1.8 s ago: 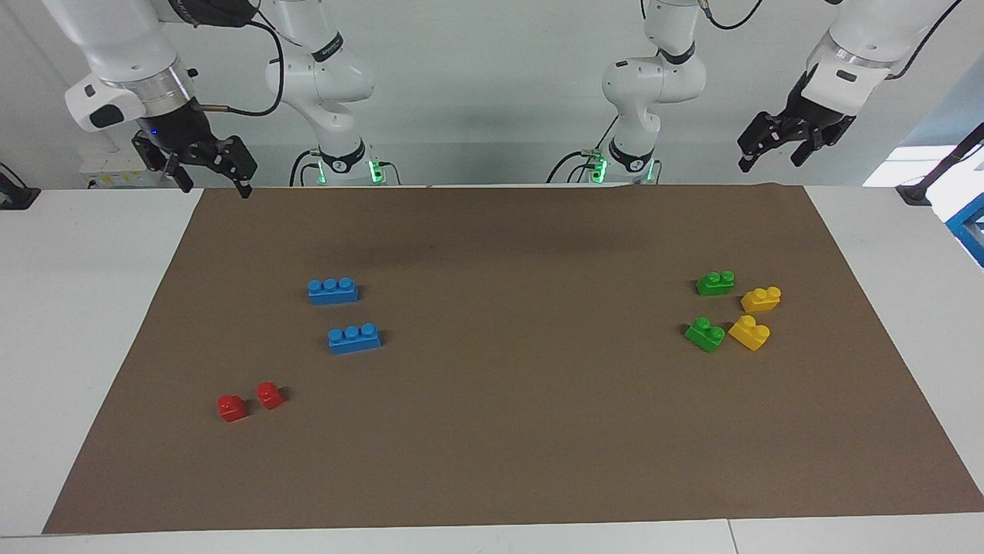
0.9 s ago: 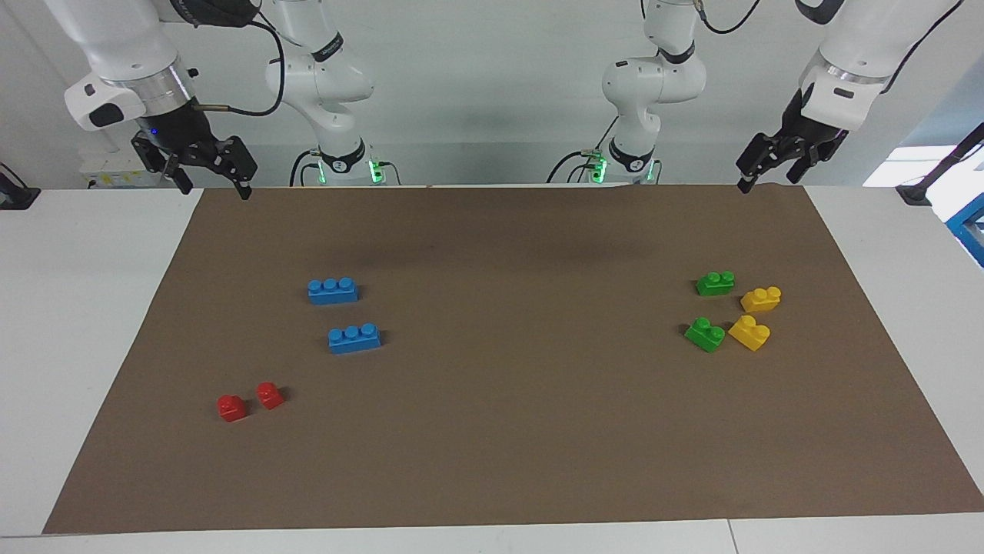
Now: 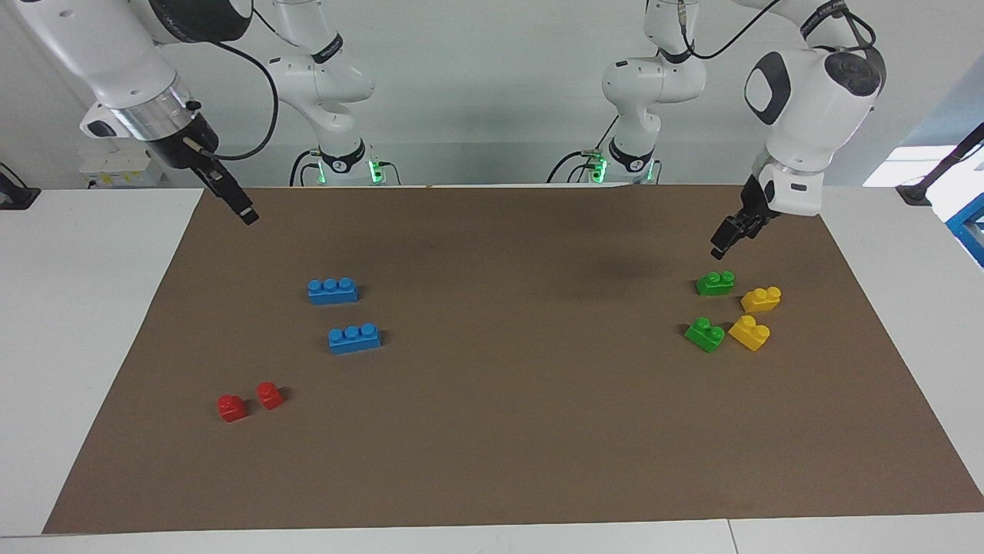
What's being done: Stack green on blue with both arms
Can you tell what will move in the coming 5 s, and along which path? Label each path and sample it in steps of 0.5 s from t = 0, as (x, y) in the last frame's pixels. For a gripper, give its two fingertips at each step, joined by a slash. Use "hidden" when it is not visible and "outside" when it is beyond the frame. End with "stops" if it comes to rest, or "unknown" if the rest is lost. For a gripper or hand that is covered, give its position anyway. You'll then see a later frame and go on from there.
green brick: (704, 334) (704, 334) (704, 334) (704, 334) (704, 334) (704, 334) (703, 333) (703, 332) (697, 311) (656, 276) (649, 265)
robot's left gripper: (717, 276)/(743, 254) (714, 319)/(731, 292) (710, 340)/(724, 312) (709, 352)/(722, 324) (710, 354)/(722, 325) (708, 355)/(720, 326) (709, 352)/(717, 333) (709, 350)/(714, 340) (706, 330)/(711, 318) (665, 289)/(665, 275) (662, 280)/(661, 266)
robot's right gripper: (237, 205)/(251, 236) (264, 244)/(265, 285) (285, 271)/(285, 312) (310, 290)/(309, 331) (327, 306)/(326, 346) (337, 310)/(339, 349) (339, 315)/(341, 352) (334, 316)/(336, 353) (339, 320)/(340, 356) (340, 328)/(340, 356) (343, 338)/(343, 351)

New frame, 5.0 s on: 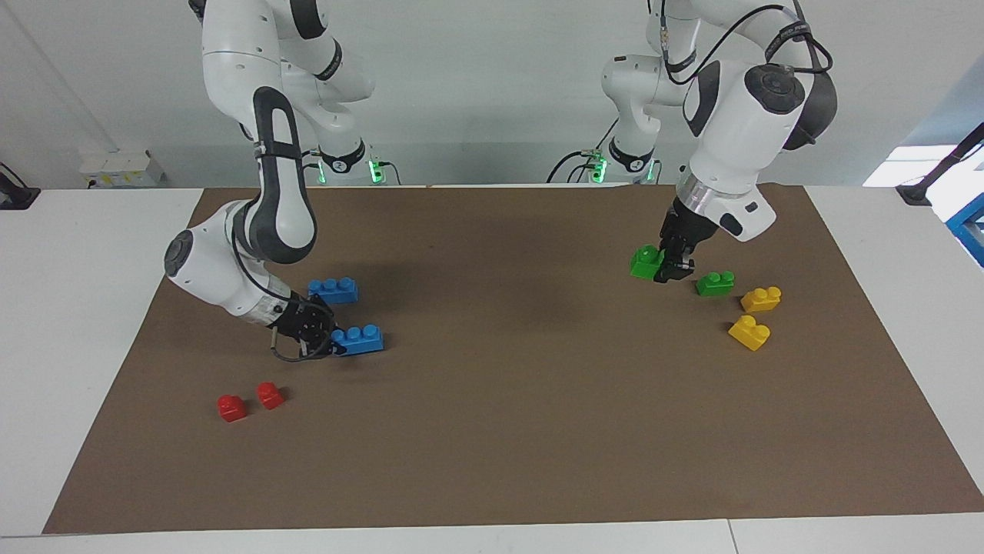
green brick: (649, 265) (665, 272) (662, 275) (630, 277) (588, 279) (559, 278) (539, 283) (527, 288) (520, 293) stops
long blue brick: (357, 340) (428, 323) (484, 312) (505, 307) stops
robot's left gripper: (662, 280)/(661, 266) (679, 288)/(676, 274) (680, 290)/(677, 276) (650, 290)/(643, 276) (597, 290)/(593, 276) (558, 290)/(555, 277) (544, 297)/(541, 285) (534, 300)/(531, 288) (529, 304)/(527, 293) (529, 308)/(526, 297) (538, 314)/(534, 286)
robot's right gripper: (344, 338)/(344, 351) (411, 321)/(411, 335) (475, 307)/(474, 321) (491, 303)/(491, 316) stops

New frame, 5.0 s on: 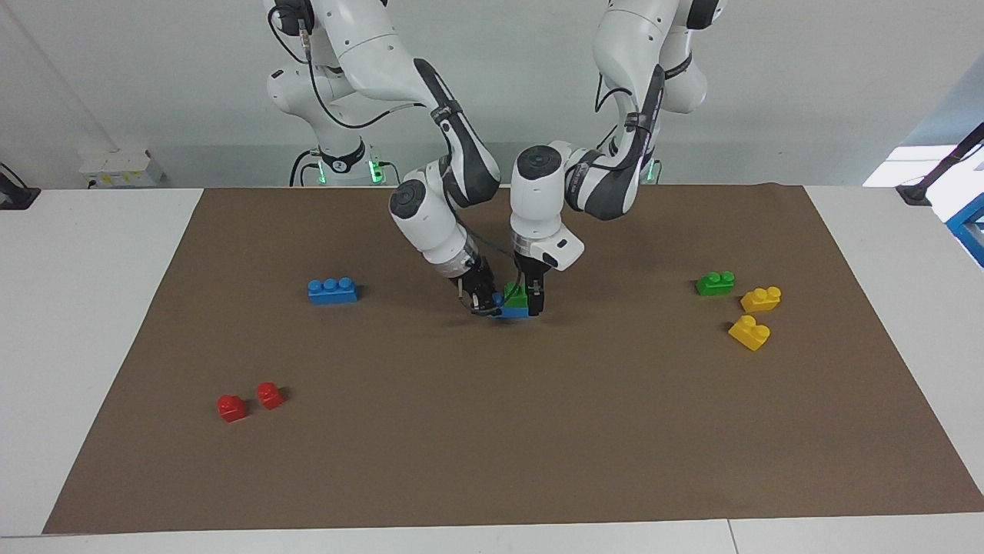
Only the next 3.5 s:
robot's left gripper: (535, 315)/(532, 289) (578, 314)/(580, 281) (658, 308)/(673, 277) (735, 259)/(769, 239) (742, 214)/(786, 202) (743, 206)/(788, 195) stops
robot's right gripper: (497, 301)/(497, 314) (489, 293)/(487, 326) (462, 297)/(457, 333) (375, 291)/(384, 322) (274, 273)/(311, 287) (233, 237)/(282, 243) (216, 206)/(271, 207) (212, 190)/(268, 191)

